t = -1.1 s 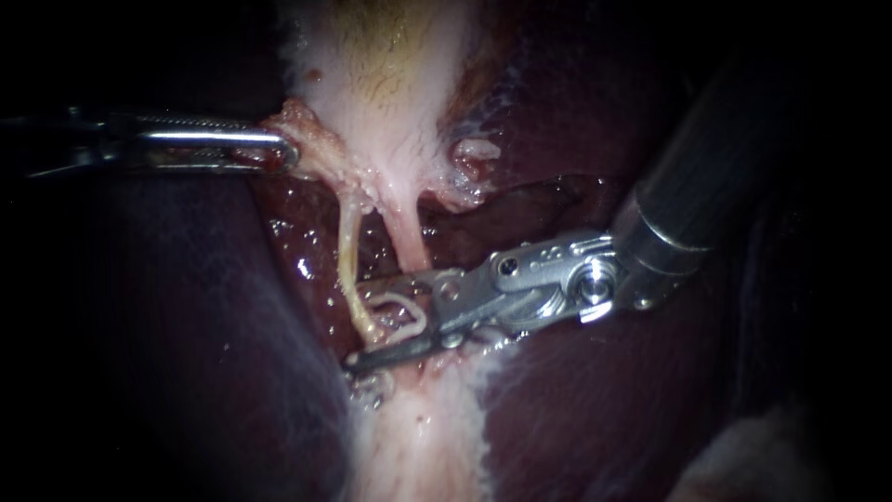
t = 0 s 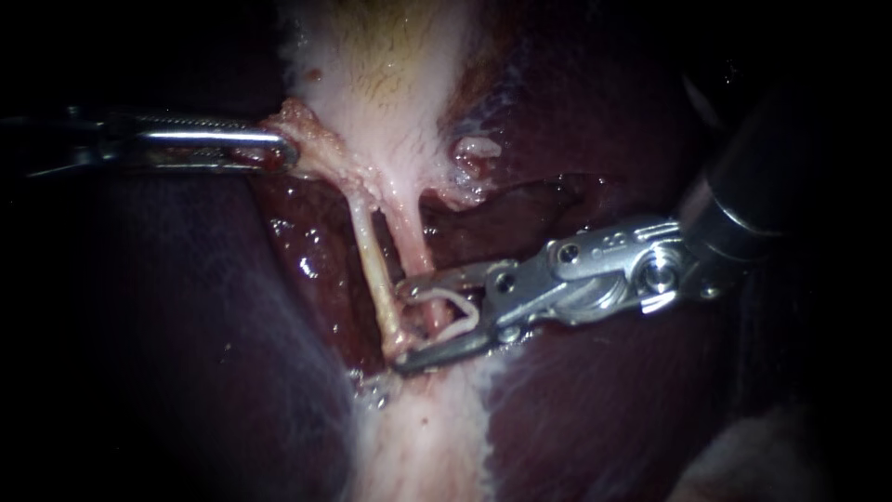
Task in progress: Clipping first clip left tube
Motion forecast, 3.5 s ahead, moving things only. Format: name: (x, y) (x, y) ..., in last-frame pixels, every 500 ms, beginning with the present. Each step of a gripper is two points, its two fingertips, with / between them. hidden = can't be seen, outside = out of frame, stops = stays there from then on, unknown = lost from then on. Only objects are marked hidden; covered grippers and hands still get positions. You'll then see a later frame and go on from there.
white surgical clip: (443, 315) (440, 307) (433, 299) (411, 299) (394, 316) (393, 364) (383, 387) (377, 378)
yellowish tube: (378, 279) (375, 278) (371, 277) (369, 275) (373, 279) (372, 296) (366, 307) (368, 305)
right gripper: (394, 367)/(397, 290) (393, 355)/(398, 282) (387, 345)/(395, 274) (366, 344)/(375, 273) (347, 360)/(355, 293) (348, 416)/(340, 344) (336, 435)/(324, 371) (329, 412)/(322, 373)

